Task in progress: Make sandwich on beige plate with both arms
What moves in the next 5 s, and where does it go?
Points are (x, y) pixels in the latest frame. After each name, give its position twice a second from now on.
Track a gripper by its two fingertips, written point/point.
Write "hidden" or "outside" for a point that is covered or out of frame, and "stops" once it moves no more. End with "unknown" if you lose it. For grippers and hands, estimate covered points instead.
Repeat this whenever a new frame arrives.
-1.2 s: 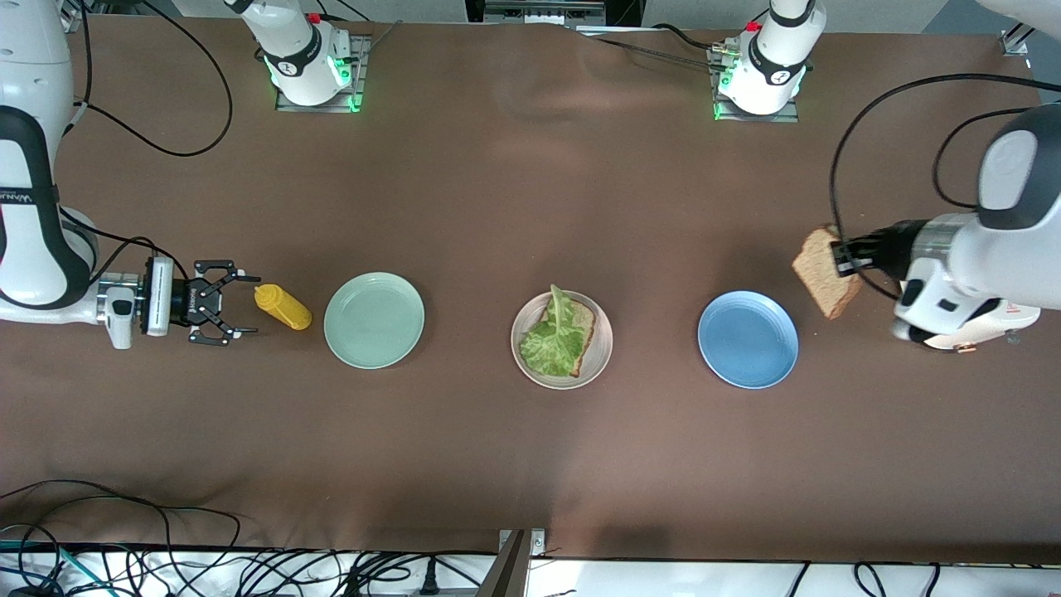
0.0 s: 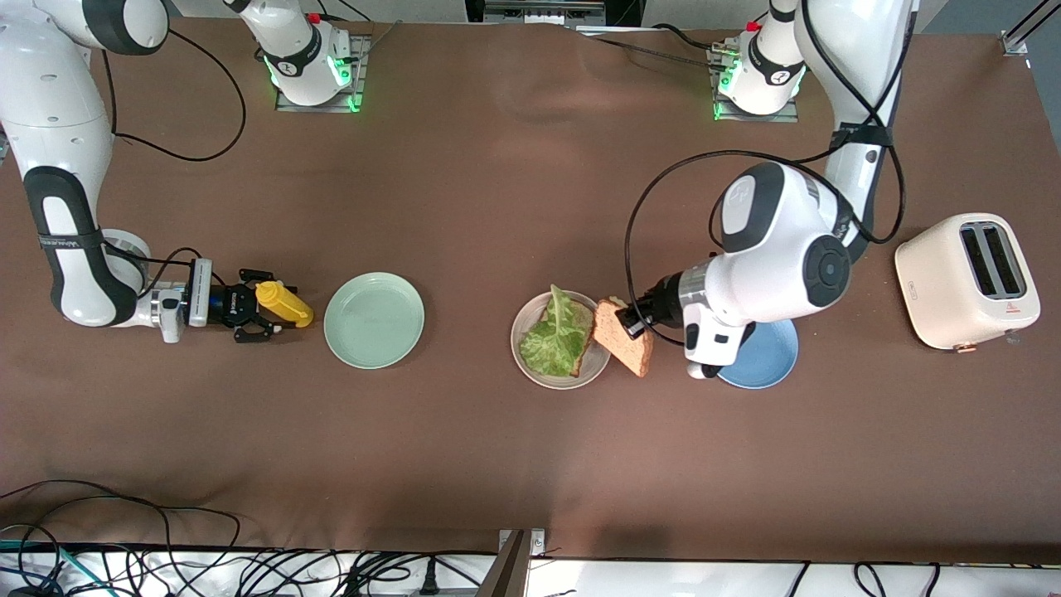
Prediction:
yellow mustard bottle: (283, 305) (302, 308) (320, 311) (339, 313) (416, 291) (461, 266) (472, 263) (476, 273) (475, 284) (450, 299) (395, 304)
slice of toast: (623, 335) (687, 312) (750, 289) (813, 267) (820, 265) (821, 265) (821, 265) (821, 265) (819, 265) (801, 262) (723, 260)
robot's left gripper: (617, 316)/(621, 312) (703, 314)/(707, 310) (773, 276)/(778, 273) (825, 242)/(830, 240) (829, 240)/(834, 239) (830, 240)/(836, 239) (832, 240)/(837, 239) (831, 241)/(837, 239) (831, 241)/(836, 239) (813, 238)/(818, 237) (728, 235)/(733, 233)
robot's right gripper: (293, 324)/(295, 290) (305, 320)/(306, 305) (284, 327)/(285, 313) (327, 323)/(329, 310) (392, 299)/(398, 286) (438, 270)/(444, 259) (457, 272)/(461, 262) (454, 287)/(457, 278) (452, 289)/(456, 280) (425, 300)/(433, 289) (364, 300)/(370, 287)

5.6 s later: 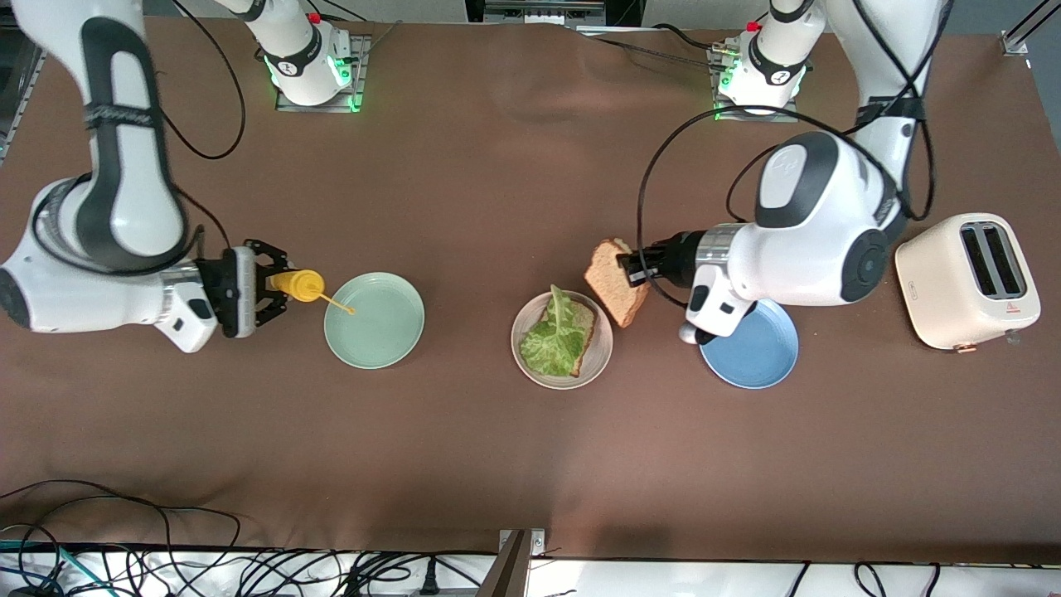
yellow mustard bottle: (298, 285) (267, 284) (264, 289) (275, 297) (286, 305) stops
slice of toast: (617, 282) (567, 305) (550, 319) (549, 327) (547, 335) (548, 337) (549, 334) (551, 332) (557, 331) (562, 330) (567, 329)
robot's left gripper: (617, 258)/(622, 256) (550, 282)/(555, 279) (541, 305)/(545, 303) (541, 311)/(545, 309) (542, 315)/(546, 313) (542, 327)/(545, 324) (542, 323)/(545, 320) (556, 307)/(561, 303) (558, 313)/(573, 301) (553, 321)/(586, 294) (567, 305)/(602, 280)
robot's right gripper: (303, 288)/(304, 273) (267, 288)/(264, 275) (284, 287)/(281, 275) (299, 306)/(296, 294) (309, 318)/(306, 306) (308, 323)/(303, 304) (293, 334)/(283, 294) (234, 337)/(226, 290) (166, 327)/(185, 278) (134, 276)/(178, 244) (133, 239)/(194, 225)

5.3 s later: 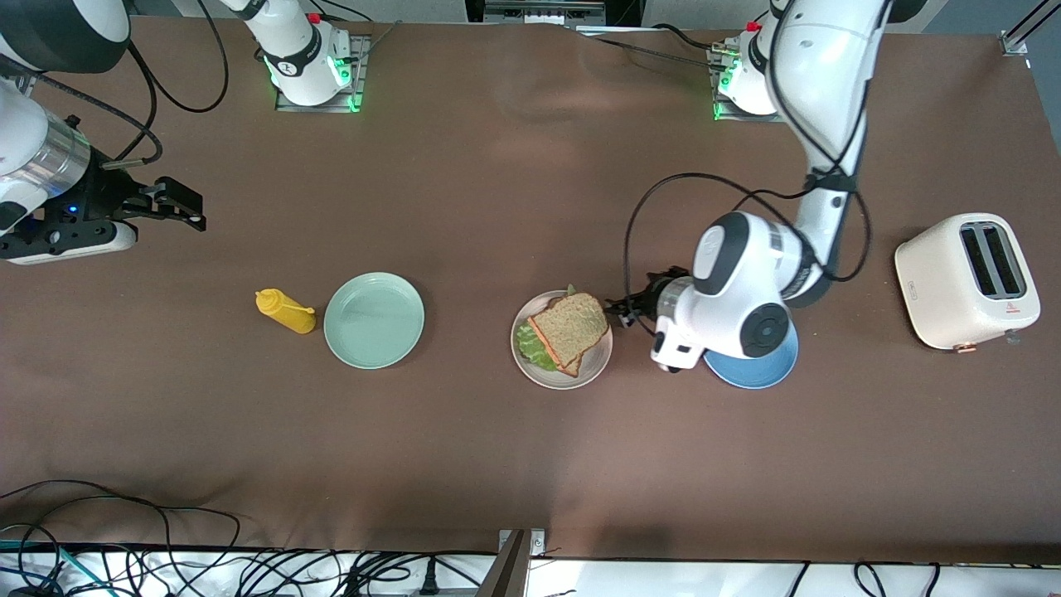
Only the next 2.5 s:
robot's left gripper: (605, 302)/(644, 278) (721, 288)/(768, 266) (849, 279)/(904, 261) (898, 253)/(959, 240) (901, 249)/(961, 239) (893, 246)/(953, 239)
robot's right gripper: (136, 235)/(199, 226) (136, 226)/(200, 219) (115, 212)/(180, 207) (115, 209)/(179, 203) (106, 204)/(172, 199) (100, 204)/(167, 199)

